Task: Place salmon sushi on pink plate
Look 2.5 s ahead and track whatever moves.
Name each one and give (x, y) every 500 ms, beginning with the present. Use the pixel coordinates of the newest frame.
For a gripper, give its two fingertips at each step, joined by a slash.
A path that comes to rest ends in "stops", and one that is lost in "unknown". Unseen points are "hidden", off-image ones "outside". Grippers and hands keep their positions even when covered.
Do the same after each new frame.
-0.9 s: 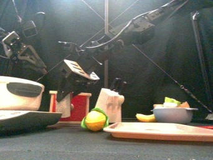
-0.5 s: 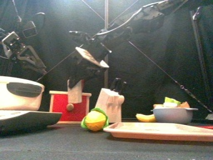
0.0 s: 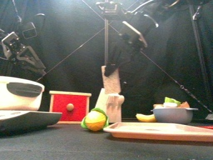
salmon sushi: (111, 80) (138, 94) (145, 105) (148, 112) (150, 111) (154, 111)
left gripper: (45, 74)/(45, 68) (47, 70)/(48, 62) (47, 72)/(47, 64) (46, 73)/(46, 66) stops
right gripper: (106, 75)/(110, 76) (131, 90)/(131, 90) (137, 100)/(137, 101) (141, 107)/(140, 107) (142, 108)/(143, 107) (143, 108)/(147, 107)

